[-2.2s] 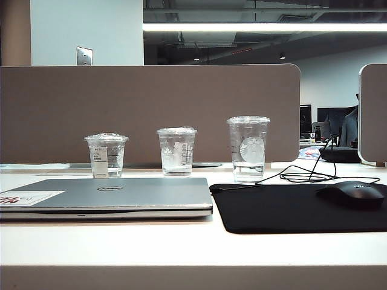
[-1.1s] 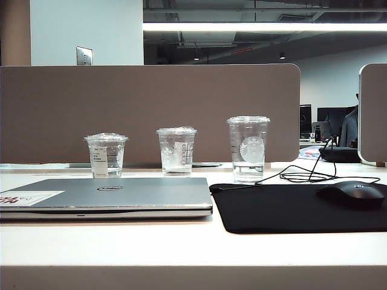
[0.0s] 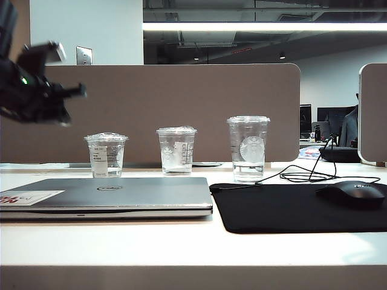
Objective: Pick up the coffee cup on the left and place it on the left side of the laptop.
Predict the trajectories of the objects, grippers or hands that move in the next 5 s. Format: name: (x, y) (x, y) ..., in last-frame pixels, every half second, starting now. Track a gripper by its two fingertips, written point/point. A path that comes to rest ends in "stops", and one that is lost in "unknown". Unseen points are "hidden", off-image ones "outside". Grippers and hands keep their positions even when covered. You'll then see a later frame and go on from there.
small clear plastic coffee cup with lid: (106, 156) (106, 156) (106, 156) (106, 156) (106, 156) (106, 156) (109, 150) (97, 124) (50, 97) (7, 126) (2, 153)
robot's left gripper: (68, 119)/(69, 118) (72, 153)/(107, 148) (86, 164)/(119, 157) (92, 164)/(124, 157) (97, 163)/(128, 157) (97, 165)/(128, 160) (105, 164)/(120, 162) (103, 126)/(118, 123) (32, 94)/(51, 91) outside/(21, 130) outside/(17, 158)
robot's right gripper: outside outside outside outside outside (329, 2)/(329, 2) stops

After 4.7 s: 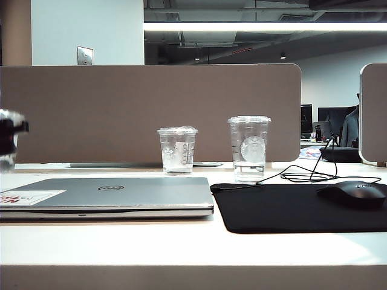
small clear plastic coffee cup with lid: (1, 142) (2, 162) stops
robot's left gripper: outside/(14, 148) outside/(17, 170) outside/(29, 170) outside/(20, 173) outside/(2, 150) outside outside outside outside outside outside

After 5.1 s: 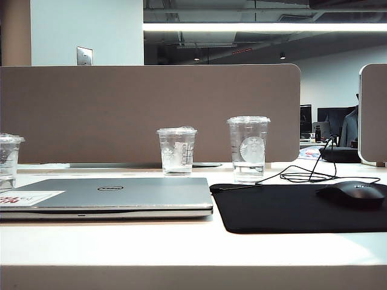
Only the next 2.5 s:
robot's right gripper: (328, 2)/(328, 2) outside outside outside outside outside

